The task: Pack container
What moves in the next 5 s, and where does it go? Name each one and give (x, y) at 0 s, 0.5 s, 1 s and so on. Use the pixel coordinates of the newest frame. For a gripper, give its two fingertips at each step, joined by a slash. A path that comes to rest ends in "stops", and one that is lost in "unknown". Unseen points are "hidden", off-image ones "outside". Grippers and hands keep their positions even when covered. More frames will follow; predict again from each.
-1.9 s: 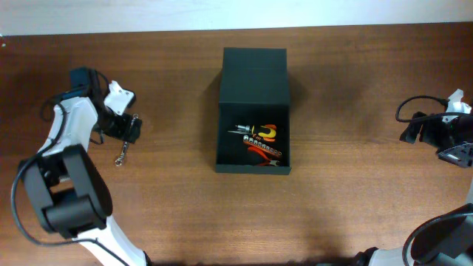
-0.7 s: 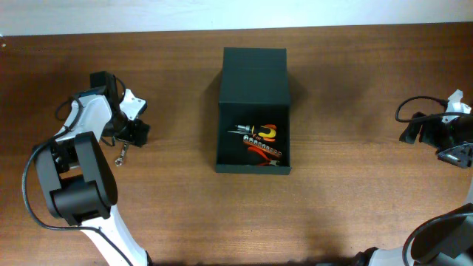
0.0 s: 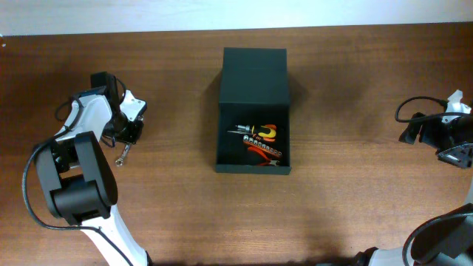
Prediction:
silver wrench: (130, 140) (151, 112) (176, 86) (232, 98) (241, 122) (244, 134) (252, 139) (249, 149) stops
robot's left gripper: (131, 139)/(134, 140) (150, 136)/(151, 136) (178, 78)/(179, 78) (242, 95)/(242, 96) (243, 125)/(244, 126) (251, 133)/(251, 134) (263, 138)/(263, 139) (253, 132)/(255, 147) (245, 120)/(251, 149) (145, 64)/(180, 92) (128, 103)/(168, 124)
robot's right gripper: (401, 139)/(436, 156) (401, 139)/(436, 156) (401, 139)/(436, 156) (401, 139)/(436, 156) (401, 138)/(437, 156) (401, 138)/(437, 156) (401, 139)/(436, 156) (401, 139)/(436, 157) (403, 134)/(439, 151) (425, 98)/(466, 113) (398, 138)/(449, 142)

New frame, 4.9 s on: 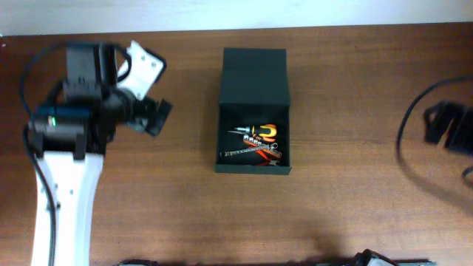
robot's left gripper: (125, 86)/(166, 109) (119, 141)/(162, 155) (116, 152)/(161, 165) (116, 152)/(161, 165) (116, 152)/(161, 164) (116, 152)/(161, 165) (116, 152)/(161, 165) (116, 152)/(161, 165) (116, 152)/(161, 165) (122, 157)/(166, 171) (120, 171)/(167, 183)
robot's right gripper: (424, 115)/outside (354, 183)/(396, 178) (347, 188)/(388, 182) (347, 188)/(388, 182) (358, 176)/(404, 170) (345, 153)/(389, 146) (334, 164)/(374, 157) (338, 162)/(378, 159) stops

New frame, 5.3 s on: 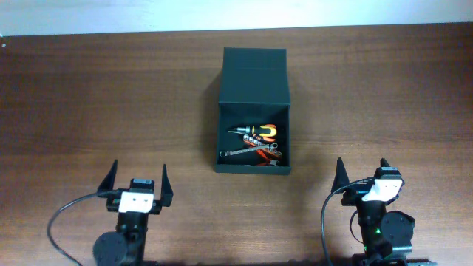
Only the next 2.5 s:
robot's left gripper: (117, 161)/(162, 166) (122, 169)/(162, 168) (119, 171)/(158, 165) (129, 169)/(167, 167) stops

